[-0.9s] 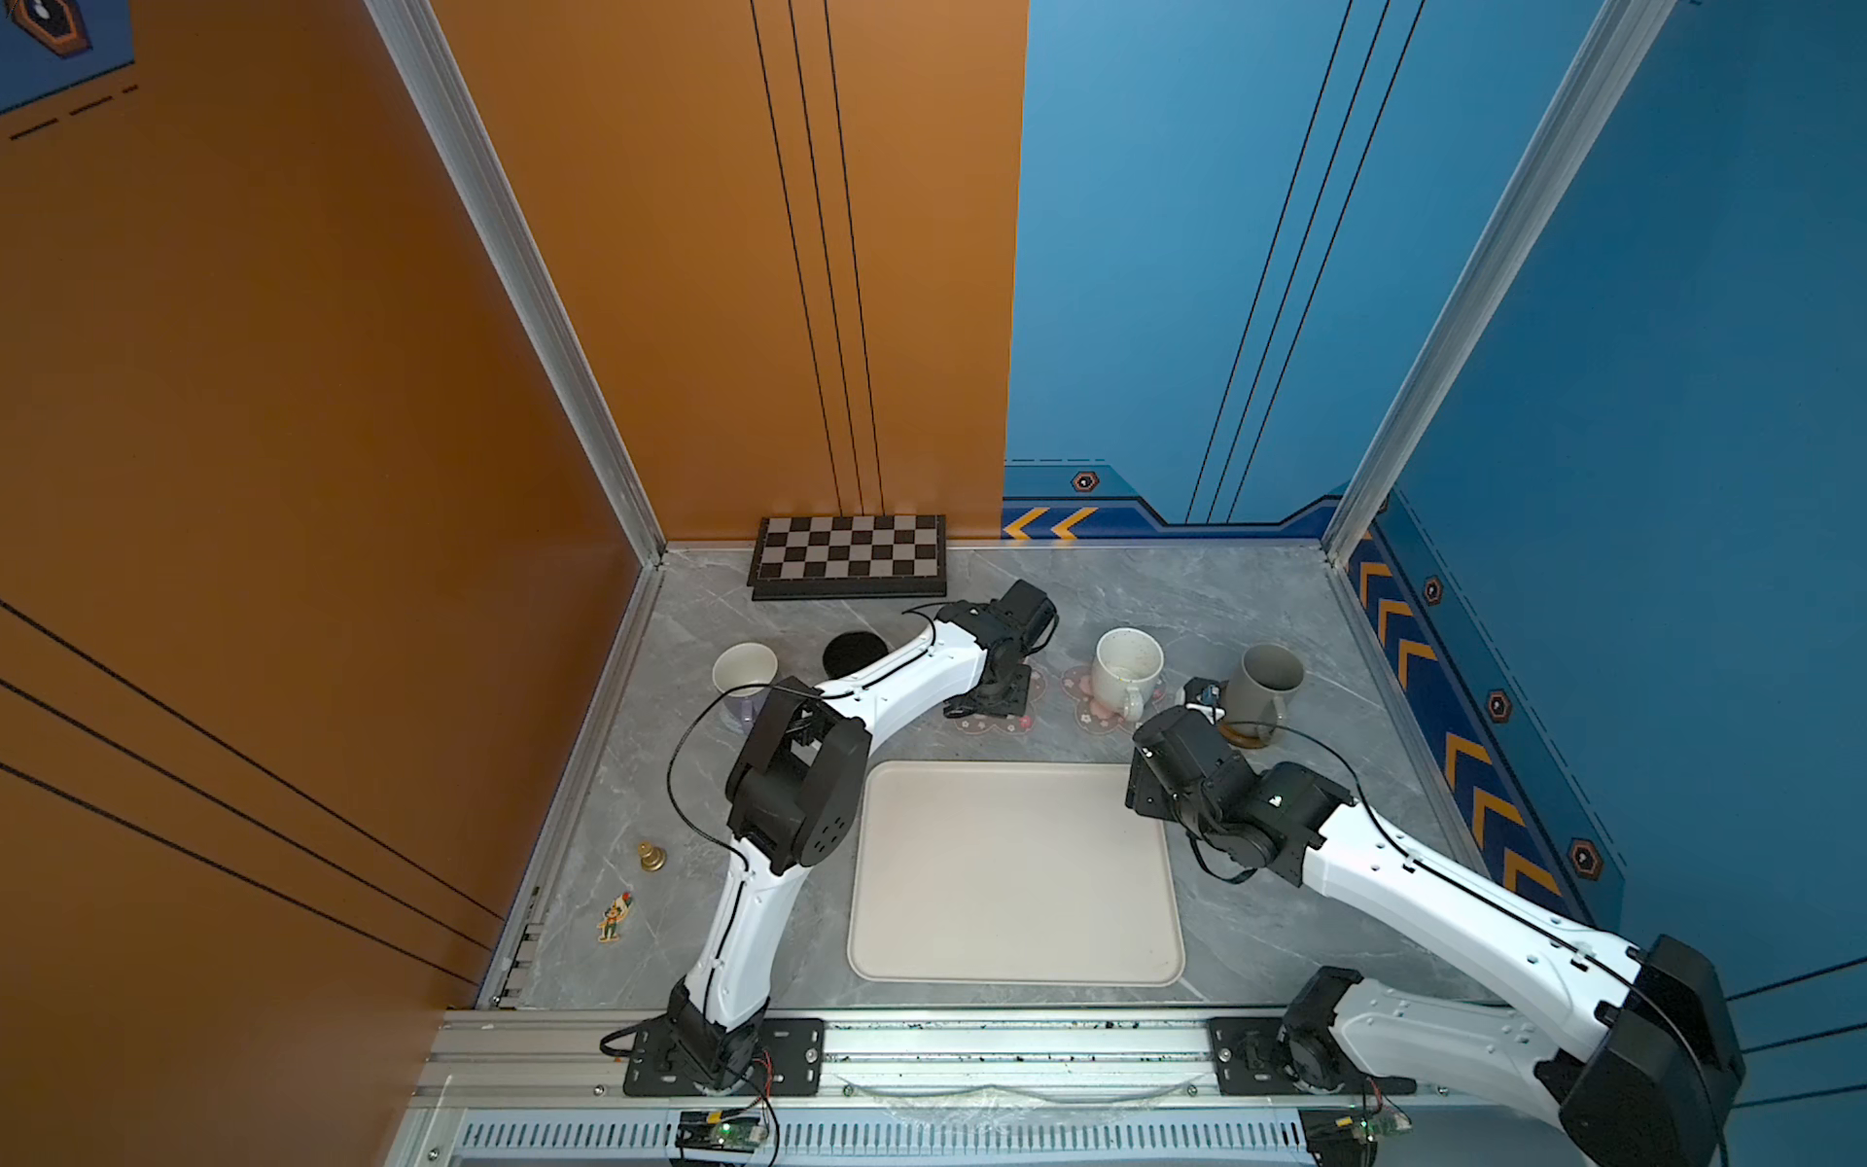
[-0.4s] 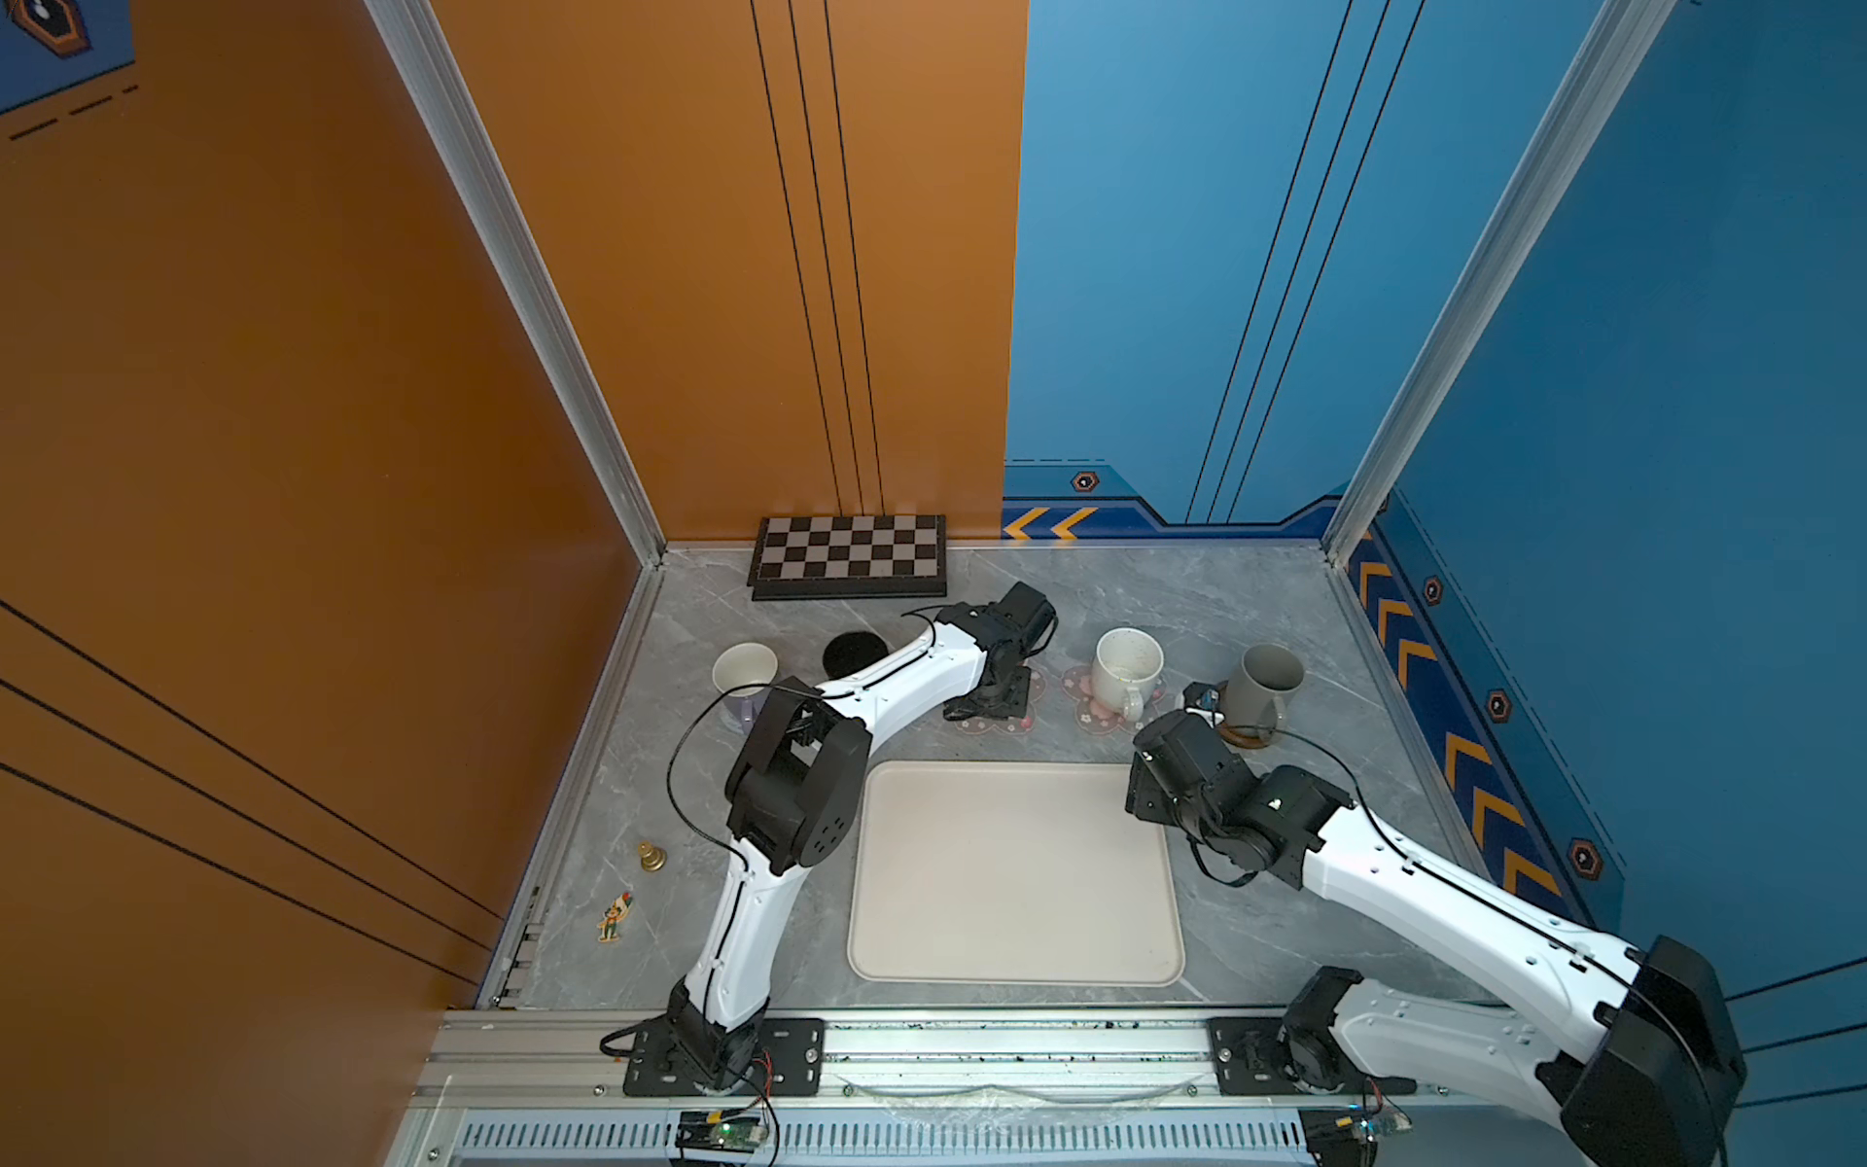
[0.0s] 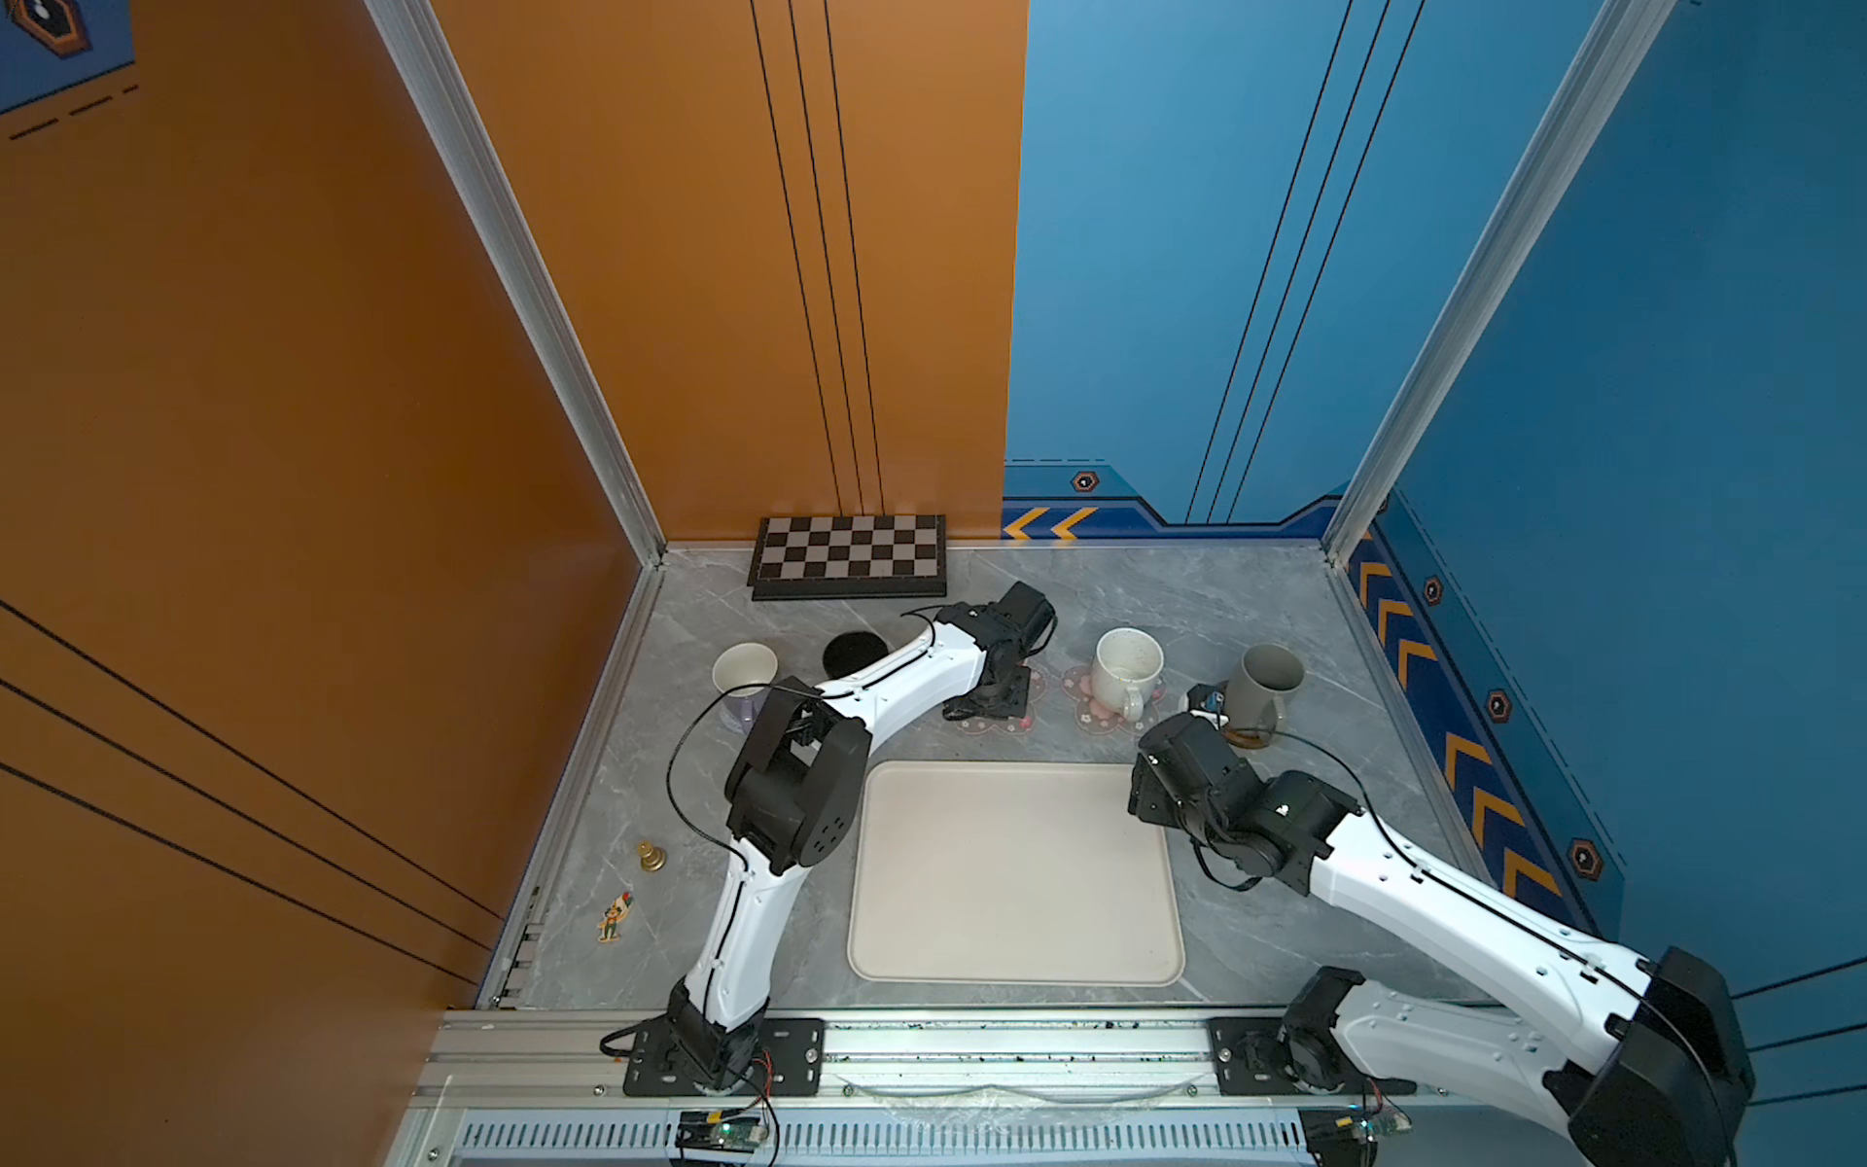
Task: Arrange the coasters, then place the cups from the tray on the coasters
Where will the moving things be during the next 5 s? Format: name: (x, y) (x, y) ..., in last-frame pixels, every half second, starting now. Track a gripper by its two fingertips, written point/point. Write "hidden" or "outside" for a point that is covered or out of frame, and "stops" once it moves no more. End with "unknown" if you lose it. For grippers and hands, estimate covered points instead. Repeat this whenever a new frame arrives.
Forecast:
robot's left gripper: (983, 705)/(996, 706) (985, 706)/(997, 708) (987, 707)/(1001, 708) (993, 710)/(1013, 711) (992, 715)/(1013, 717) (997, 715)/(1018, 716) (990, 708)/(1013, 709) (942, 699)/(966, 703) (852, 685)/(879, 693) (717, 716)/(797, 709) (702, 734)/(778, 720)
robot's right gripper: (1135, 775)/(1186, 785) (1135, 780)/(1186, 790) (1133, 780)/(1184, 792) (1137, 789)/(1188, 801) (1138, 792)/(1189, 804) (1142, 792)/(1193, 805) (1148, 791)/(1199, 806) (1164, 780)/(1215, 796) (1202, 755)/(1257, 771) (1200, 737)/(1280, 747) (1228, 725)/(1306, 740)

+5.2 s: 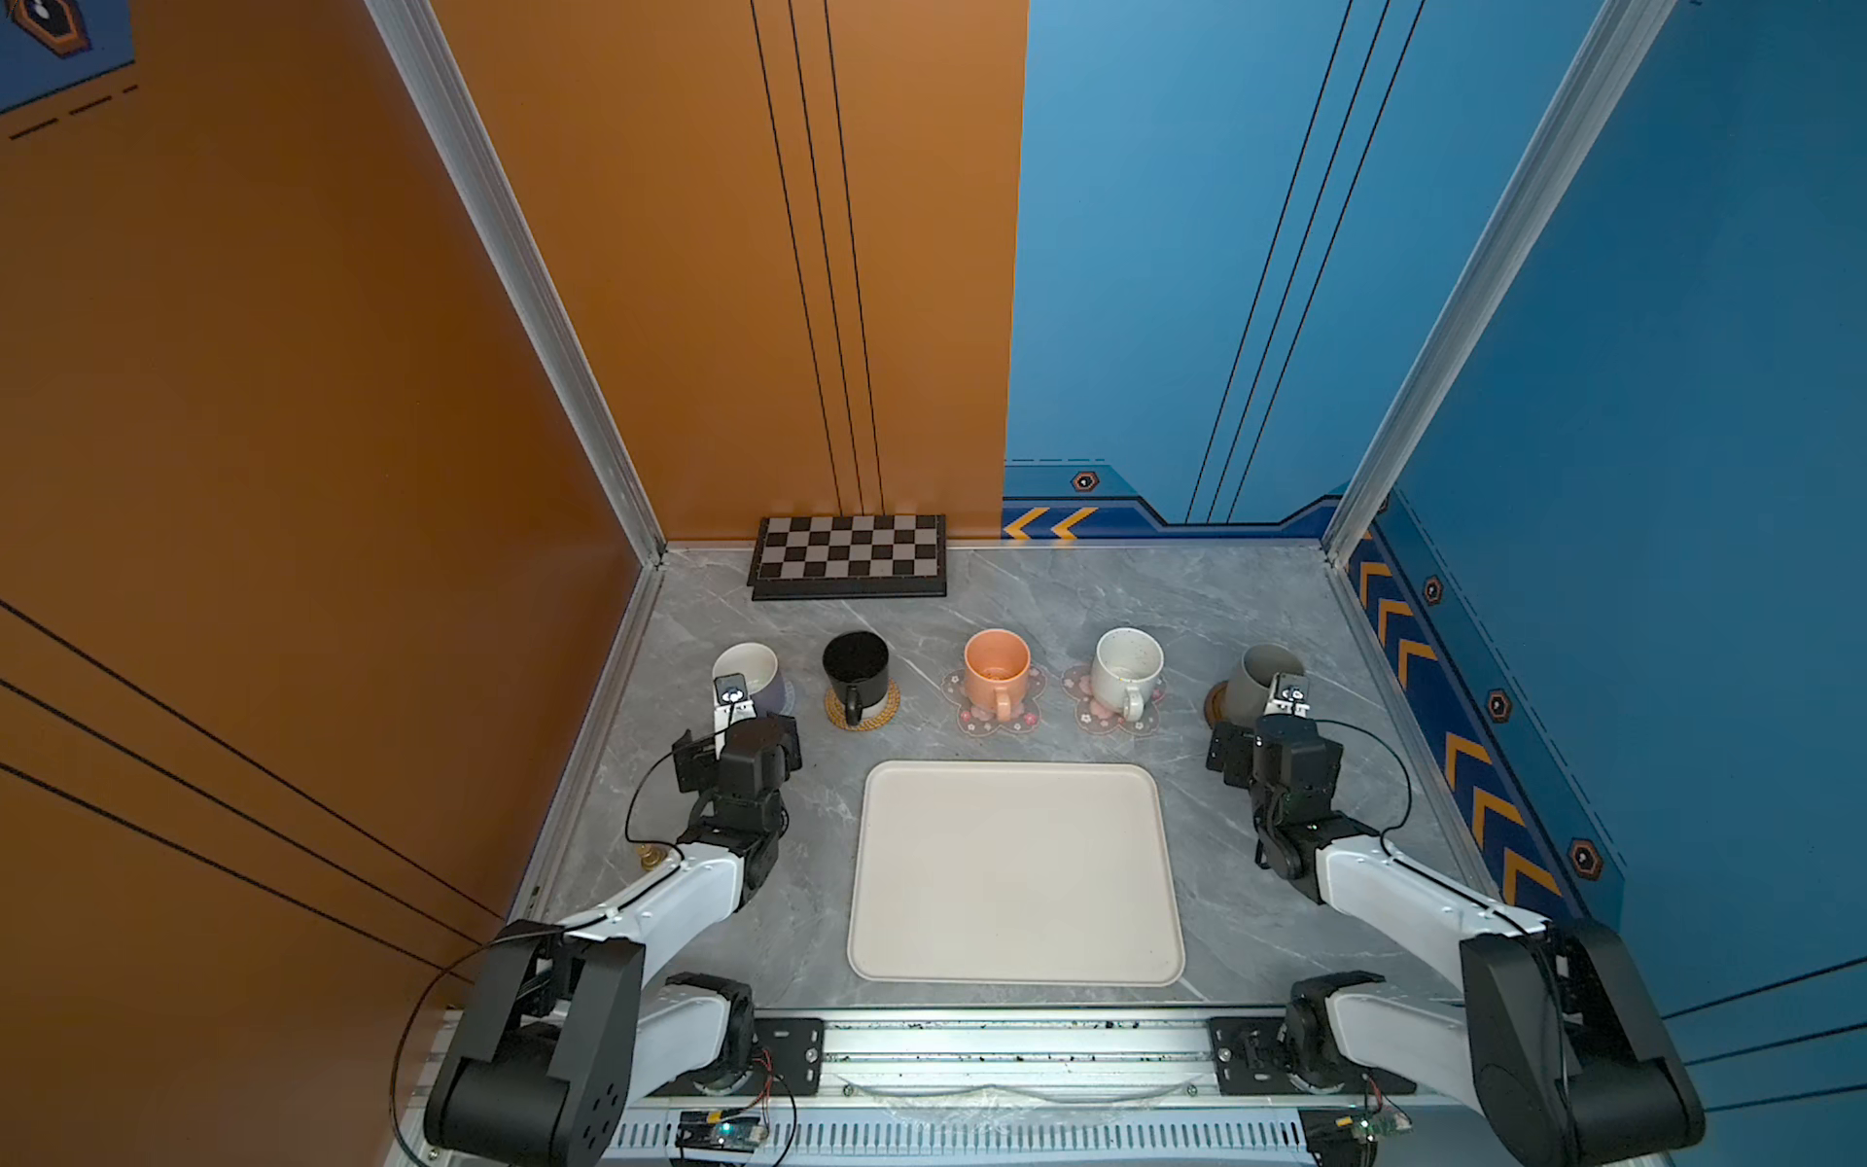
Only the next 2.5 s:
robot's right gripper: (1229, 723)/(1306, 738) (1226, 695)/(1301, 708) stops

